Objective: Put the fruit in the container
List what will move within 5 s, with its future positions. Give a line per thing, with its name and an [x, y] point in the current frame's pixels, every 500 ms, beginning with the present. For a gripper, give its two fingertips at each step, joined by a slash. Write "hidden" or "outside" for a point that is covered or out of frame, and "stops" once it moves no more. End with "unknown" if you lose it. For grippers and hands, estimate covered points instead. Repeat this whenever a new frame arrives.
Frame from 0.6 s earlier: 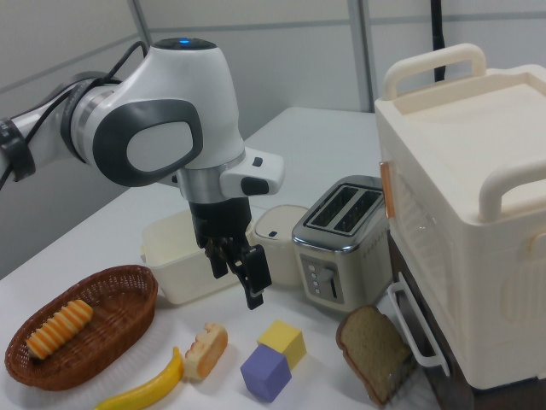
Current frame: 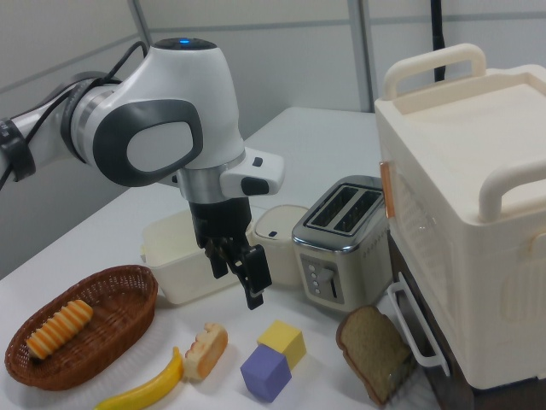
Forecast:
yellow banana: [147, 389] [147, 389] [147, 389] [147, 389] [147, 389] [147, 389] [147, 389] [147, 389] [147, 389] [147, 389] [142, 375]
gripper: [256, 305]/[224, 277] [255, 305]/[224, 277] [256, 305]/[224, 278] [252, 302]/[220, 275] [250, 302]/[218, 276] [250, 302]/[218, 276] [248, 306]/[216, 281] [222, 321]/[190, 299] [179, 332]/[148, 315] [153, 376]/[128, 360] [165, 401]/[147, 388]

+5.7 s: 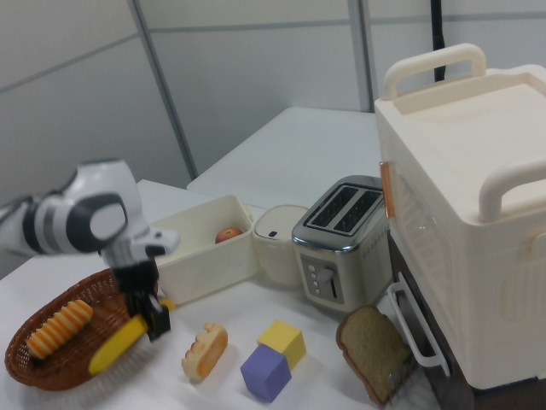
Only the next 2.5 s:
yellow banana: [128, 336] [154, 266] [170, 226] hidden hidden hidden
gripper: [159, 345]/[159, 345] [161, 248]/[161, 248] [207, 236]/[204, 224] [212, 238]/[209, 211] [202, 238]/[195, 216] [200, 253]/[176, 238]

